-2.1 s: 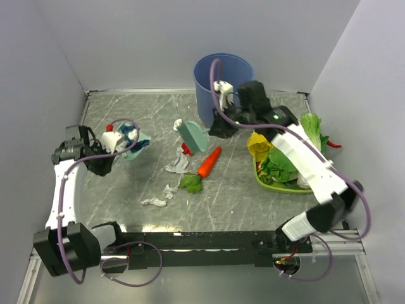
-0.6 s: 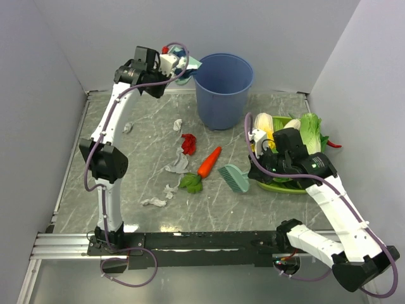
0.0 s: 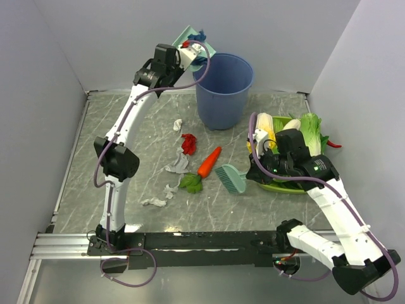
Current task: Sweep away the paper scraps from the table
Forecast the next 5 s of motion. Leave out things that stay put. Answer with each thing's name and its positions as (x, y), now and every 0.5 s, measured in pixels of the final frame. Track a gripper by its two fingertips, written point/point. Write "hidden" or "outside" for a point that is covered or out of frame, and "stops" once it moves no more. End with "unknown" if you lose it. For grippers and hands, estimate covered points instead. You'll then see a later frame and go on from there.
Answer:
green dustpan: (195, 47) (204, 38) (207, 38) (207, 35) (191, 27) (153, 98) (121, 156) (101, 182) (104, 185) (110, 184) (115, 188)
green hand brush: (232, 179) (234, 177) (235, 177) (234, 178) (233, 176) (221, 163) (192, 160) (161, 172) (153, 185) (150, 170) (151, 159)
blue paper scrap: (199, 61) (206, 74) hidden hidden hidden hidden hidden hidden hidden hidden hidden
blue paper scrap: (197, 37) (222, 48) hidden hidden hidden hidden hidden hidden hidden hidden hidden
white paper wad: (196, 48) (201, 48) (219, 53) hidden hidden hidden hidden hidden hidden hidden hidden
long white paper scrap: (154, 202) (154, 202) (154, 202) (154, 202) (154, 202) (154, 202) (154, 202) (154, 202) (154, 202) (152, 194) (149, 189)
robot's left gripper: (170, 74)/(174, 78) (177, 61)/(180, 65) (178, 51)/(179, 55) (179, 46)/(180, 50) (164, 42)/(166, 47) (112, 109)/(116, 113) (81, 185)/(85, 188) (69, 198)/(73, 201) (71, 204)/(76, 207) (77, 200)/(82, 203) (84, 197)/(87, 200)
robot's right gripper: (247, 175)/(247, 175) (249, 175)/(249, 174) (249, 175)/(250, 174) (249, 175)/(250, 174) (248, 174)/(248, 173) (240, 157)/(241, 157) (212, 149)/(212, 148) (174, 160)/(174, 160) (164, 175)/(164, 175) (158, 152)/(158, 152) (183, 167)/(183, 166)

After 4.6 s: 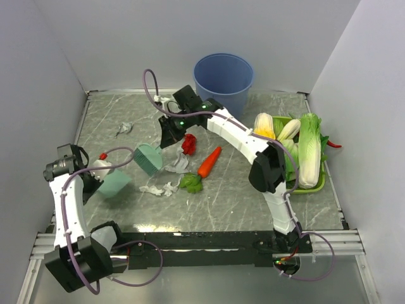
green dustpan: (113, 183) (115, 190) (118, 197) (122, 199) (127, 199) (134, 198) (142, 191) (149, 185) (151, 178) (153, 172) (157, 167)
green hand brush: (149, 158) (152, 159) (156, 160) (162, 155) (172, 148) (176, 149) (160, 165) (158, 161) (193, 136) (191, 139) (167, 155)
red paper scrap: (189, 144) (189, 144) (189, 144) (189, 144) (189, 145) (189, 145) (189, 145) (189, 145) (189, 144) (177, 156) (165, 169)
large grey paper scrap: (178, 163) (178, 162) (177, 162) (177, 163) (177, 163) (174, 166) (156, 181) (153, 184) (154, 177) stops
long white paper scrap: (151, 190) (148, 188) (145, 187) (144, 186) (144, 186) (146, 185) (143, 184) (143, 181) (145, 172) (148, 167) (151, 164)
twisted white paper scrap: (170, 188) (170, 180) (169, 173) (164, 171) (161, 170) (159, 171) (150, 176) (151, 175) (152, 168) (153, 164) (156, 162)
robot's left gripper: (81, 200)/(85, 202) (83, 195)/(86, 199) (80, 203)/(83, 207) (86, 208)/(89, 213) (94, 206)/(96, 211) (99, 204)/(101, 208) (109, 198)/(111, 202) (119, 194)/(122, 199) (121, 190)/(124, 194) (124, 184)/(126, 187) (133, 181)/(136, 184)
robot's right gripper: (161, 148)/(161, 147) (185, 172)/(185, 172) (168, 154)/(168, 154) (173, 153)/(174, 152) (183, 141)/(183, 140) (183, 146)/(183, 146) (162, 162)/(162, 162) (167, 153)/(168, 152) (193, 123)/(194, 123) (197, 133)/(197, 133) (174, 152)/(174, 151)

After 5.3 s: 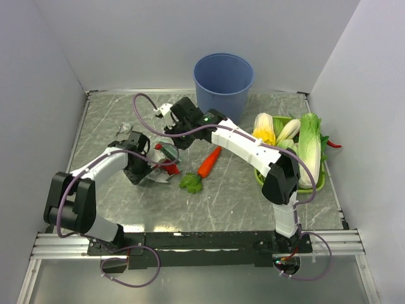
green dustpan: (158, 165) (164, 157) (170, 143) (168, 117) (170, 82) (175, 61) (186, 48) (190, 36) (202, 24) (219, 39) (210, 33)
green hand brush: (170, 151) (177, 136) (196, 123) (238, 125) (233, 161) (233, 163) (226, 172) (229, 171) stops
red paper scrap: (169, 167) (179, 157) (183, 144) (185, 119) (181, 82) (186, 60) (195, 48) (202, 37) (212, 29) (230, 57) (223, 72)
large grey paper scrap: (159, 175) (165, 170) (171, 159) (173, 133) (171, 97) (175, 75) (187, 65) (195, 58) (205, 51) (221, 68) hidden
long white paper scrap: (153, 163) (160, 161) (164, 148) (164, 123) (163, 90) (169, 70) (179, 59) (185, 48) (193, 34) (213, 51) (209, 56)
twisted white paper scrap: (158, 161) (163, 159) (166, 146) (168, 122) (165, 87) (171, 67) (182, 55) (188, 44) (195, 31) (215, 49) (211, 55)
robot's left gripper: (135, 180)/(138, 183) (141, 175)/(143, 179) (147, 164)/(149, 168) (149, 142)/(152, 146) (148, 108)/(152, 112) (154, 89)/(158, 93) (165, 76)/(170, 79) (170, 70)/(174, 73) (177, 55)/(181, 59) (187, 55)/(189, 59) (182, 36)/(183, 41)
robot's right gripper: (177, 146)/(177, 146) (186, 134)/(187, 134) (204, 122)/(205, 122) (254, 129)/(254, 128) (245, 161)/(246, 161) (246, 160)/(247, 160) (240, 168)/(240, 167) (245, 167)/(245, 167) stops

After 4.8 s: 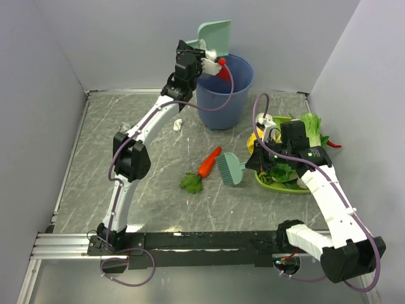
green dustpan: (213, 38) (205, 23) (138, 39) (84, 106) (90, 128) (93, 138) (94, 139) (101, 139) (103, 135) stops
green hand brush: (231, 168) (230, 169) (217, 152) (177, 128) (142, 111) (129, 111) (131, 132) (152, 144) (149, 128) (136, 115) (144, 134)
small grey paper scrap: (125, 129) (125, 129) (125, 129) (125, 129) (125, 129) (125, 129) (124, 132) (126, 136) (127, 137) (127, 139) (135, 149)
robot's left gripper: (183, 43)/(183, 47) (175, 31)/(177, 35) (110, 69)/(114, 73) (72, 150)/(79, 151) (73, 170)/(80, 170) (72, 173)/(79, 173) (76, 172)/(83, 173) (83, 170)/(89, 170) (87, 167)/(93, 167) stops
robot's right gripper: (246, 165)/(247, 165) (246, 165)/(246, 165) (234, 149)/(234, 149) (172, 94)/(172, 94) (141, 100)/(142, 100) (143, 112)/(143, 112) (141, 134)/(141, 133) (172, 151)/(172, 150) (160, 130)/(160, 129) (143, 119)/(143, 118) (148, 139)/(147, 138)

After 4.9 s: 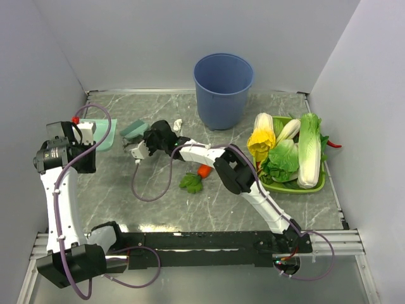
green dustpan: (101, 134) (107, 133) (117, 158) (135, 170) (155, 172) (162, 169) (162, 171) (161, 172) (161, 172) (155, 171) (148, 171)
green hand brush: (135, 130) (165, 143) (184, 119) (183, 124) (177, 144) (180, 151) (189, 148) (179, 157) (173, 156) (173, 132) (166, 122)
small white paper scrap: (178, 125) (178, 125) (178, 125) (170, 132) (160, 141) stops
small grey paper scrap: (129, 144) (150, 162) (153, 164) (154, 163) (158, 162) (170, 163) (173, 163) (164, 168) (157, 172) (150, 172) (143, 172)
robot's left gripper: (89, 168)/(95, 168) (93, 164)/(99, 164) (97, 179)/(102, 181) (103, 191)/(106, 195) (126, 184)/(128, 188) (132, 184)/(136, 188) (134, 186)/(137, 190) (128, 185)/(131, 188) (130, 185)/(133, 189) (127, 187)/(131, 190) (120, 189)/(124, 192)
robot's right gripper: (144, 135)/(144, 135) (174, 149)/(174, 148) (182, 108)/(183, 107) (188, 123)/(188, 123) (180, 142)/(181, 141) (190, 142)/(190, 141) (197, 141)/(198, 141) (189, 146)/(190, 146) (179, 154)/(179, 153) (186, 127)/(186, 126) (172, 124)/(173, 123)

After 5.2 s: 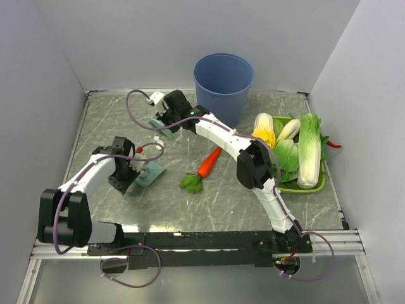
green dustpan: (147, 172) (150, 170) (153, 164) (155, 160) (156, 156) (157, 150) (160, 122) (158, 90) (160, 57) (165, 36) (200, 39)
green hand brush: (161, 127) (155, 144) (158, 149) (160, 141) (159, 131) (177, 122) (209, 147) (234, 173) (237, 176) stops
small white paper scrap: (159, 142) (154, 155) (153, 163) (156, 158) (157, 156) (159, 151) (160, 126) (159, 99) (162, 67) (168, 49) hidden
small grey paper scrap: (143, 172) (145, 170) (146, 166) (146, 162) (147, 160) (148, 155) (151, 128) (152, 96) (154, 63) (161, 44) (193, 46)
robot's left gripper: (120, 190)/(124, 193) (122, 187)/(126, 190) (124, 182)/(127, 185) (125, 177)/(129, 180) (127, 175)/(131, 178) (129, 174)/(132, 177) (132, 155)/(136, 158) (139, 119)/(143, 121) (147, 88)/(152, 90) (149, 70)/(154, 71) (181, 59)/(185, 63)
robot's right gripper: (167, 127)/(168, 127) (163, 143)/(164, 143) (166, 144)/(167, 143) (167, 135)/(168, 134) (166, 129)/(167, 129) (189, 116)/(190, 116) (226, 144)/(226, 143) (248, 173)/(248, 172) (250, 176)/(250, 176) (248, 177)/(249, 177) (247, 177)/(247, 176)

